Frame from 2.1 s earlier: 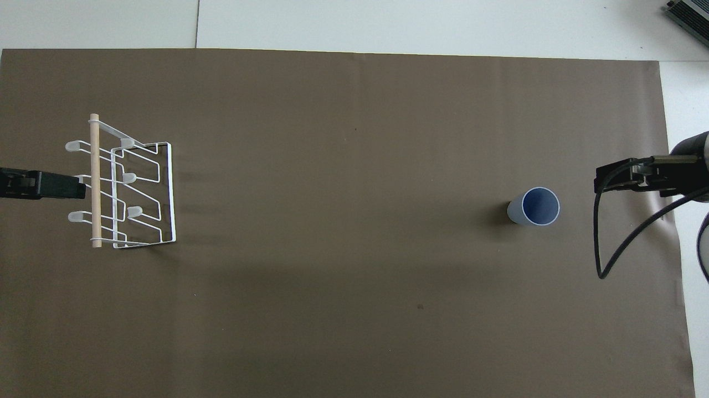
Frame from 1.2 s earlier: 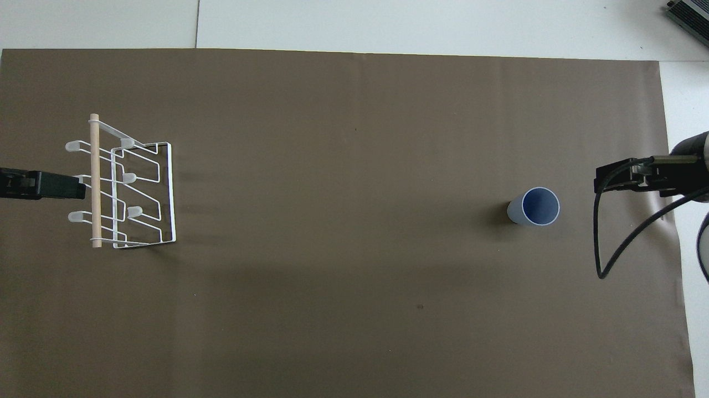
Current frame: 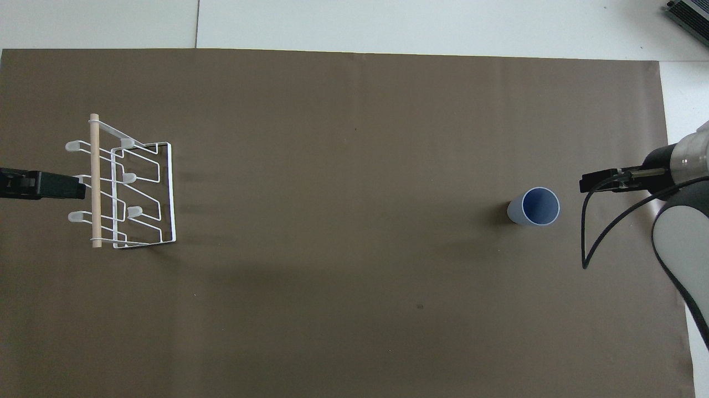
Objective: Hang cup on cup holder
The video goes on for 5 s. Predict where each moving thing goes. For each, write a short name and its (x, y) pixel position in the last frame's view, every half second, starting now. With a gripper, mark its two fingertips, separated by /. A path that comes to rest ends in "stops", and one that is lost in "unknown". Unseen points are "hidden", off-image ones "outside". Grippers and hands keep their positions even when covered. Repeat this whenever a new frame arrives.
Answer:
blue plastic cup: (534, 207) (534, 207) (534, 207) (534, 207) (535, 200) (528, 178) (513, 164) (480, 164) (427, 166) (364, 163) (346, 171)
robot's left gripper: (77, 190)/(15, 188) (77, 190)/(15, 188) (77, 190)/(15, 189) (77, 190)/(15, 189) (77, 190)/(15, 189) (77, 190)/(15, 189) (77, 190)/(16, 189) (124, 171)/(80, 197) (188, 146)/(171, 197) (240, 159)/(243, 215) (278, 166)/(290, 224)
robot's right gripper: (634, 184)/(584, 186) (594, 192)/(551, 196) (584, 193)/(543, 198) (572, 197)/(547, 200) (555, 197)/(553, 198) (553, 172)/(551, 172) (539, 164)/(537, 164) (506, 168)/(505, 168) (453, 176)/(452, 175) (391, 174)/(391, 173) (373, 183)/(372, 181)

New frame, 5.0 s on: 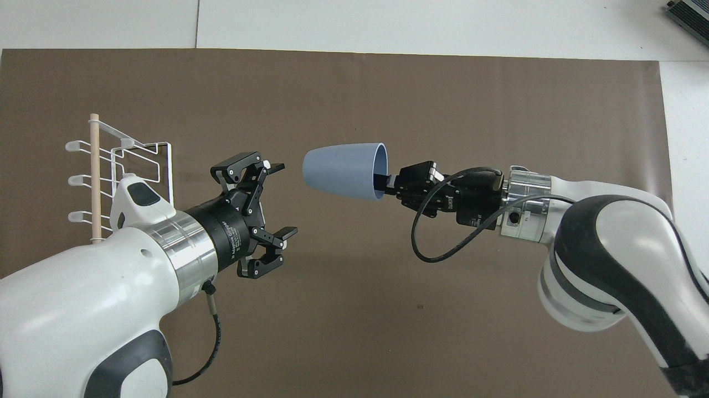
blue plastic cup: (346, 171) (347, 175) (348, 178) (347, 180) (346, 183) (348, 182) (349, 183) (337, 185) (242, 165) (160, 145) (113, 134)
robot's left gripper: (277, 167)/(290, 225) (278, 159)/(295, 217) (293, 157)/(307, 209) (304, 149)/(321, 203) (316, 146)/(332, 198) (323, 152)/(334, 190) (326, 155)/(335, 189) (324, 157)/(328, 190) (228, 127)/(218, 158) (140, 103)/(124, 132) (76, 84)/(55, 112)
robot's right gripper: (373, 183)/(372, 181) (374, 185)/(373, 184) (374, 188)/(373, 187) (370, 192)/(369, 190) (370, 193)/(369, 192) (371, 191)/(371, 190) (372, 192)/(371, 190) (381, 200)/(372, 183) (429, 198)/(407, 185) (503, 182)/(469, 176) (571, 169)/(523, 168)

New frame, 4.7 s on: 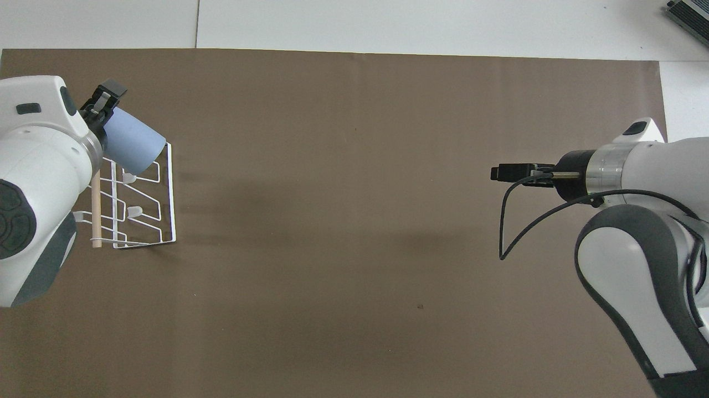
blue plastic cup: (131, 140) (101, 130) (107, 122) (112, 114) (112, 115) (109, 128) (118, 140) (127, 147) (133, 148) stops
robot's left gripper: (104, 97)/(85, 125) (76, 82)/(52, 108) (96, 79)/(70, 99) (97, 68)/(72, 87) (99, 67)/(74, 86) (98, 89)/(72, 105) (108, 90)/(73, 112) (110, 94)/(69, 119) (141, 116)/(99, 145) (117, 152)/(60, 162) (108, 186)/(46, 190)
robot's right gripper: (537, 177)/(497, 173) (593, 169)/(542, 165) (659, 175)/(600, 169) (685, 189)/(623, 181) (662, 186)/(603, 179) stops

